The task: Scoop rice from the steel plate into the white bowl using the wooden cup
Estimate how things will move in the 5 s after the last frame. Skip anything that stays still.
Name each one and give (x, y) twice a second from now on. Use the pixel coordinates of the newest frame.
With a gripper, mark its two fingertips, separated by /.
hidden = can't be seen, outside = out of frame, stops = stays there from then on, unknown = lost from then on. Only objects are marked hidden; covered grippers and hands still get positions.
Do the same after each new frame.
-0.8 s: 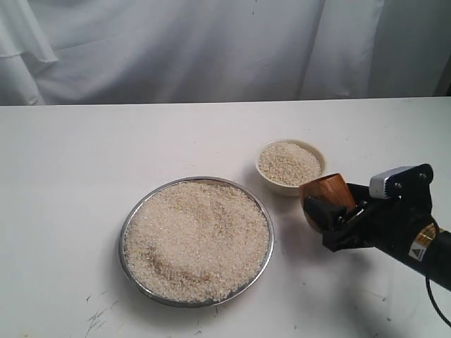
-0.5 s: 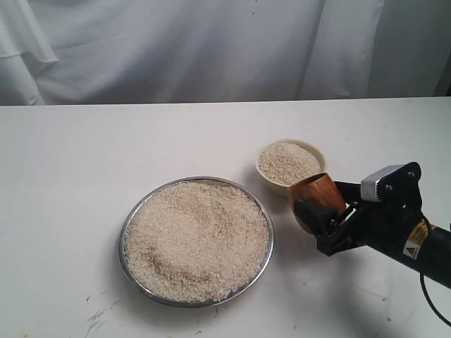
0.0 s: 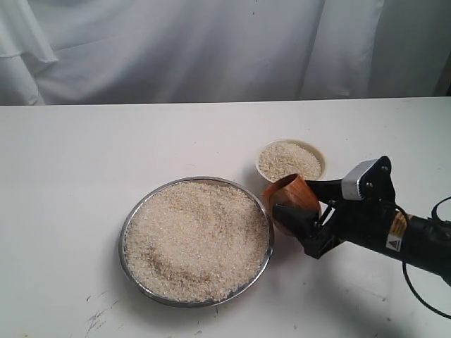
wooden cup: (292, 204) (294, 205) (294, 204) (287, 193) (286, 183) (304, 193) (322, 202) (327, 204) (330, 206) (334, 208) (344, 216)
robot's right gripper: (277, 210)/(305, 186) (278, 213)/(305, 191) (283, 204)/(312, 185) (277, 210)/(305, 188) (267, 196)/(289, 167) (302, 192)/(324, 165) (315, 214)/(335, 190) (319, 216)/(338, 192) (320, 217)/(339, 193) (326, 224)/(344, 198) (331, 245)/(347, 213)

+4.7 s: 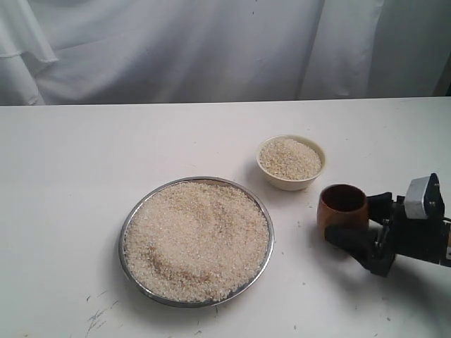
robot's right gripper: (328, 237)/(345, 207) (333, 233)/(350, 199) (344, 187)/(363, 149) (393, 61)/(399, 54) outside outside outside outside outside outside outside

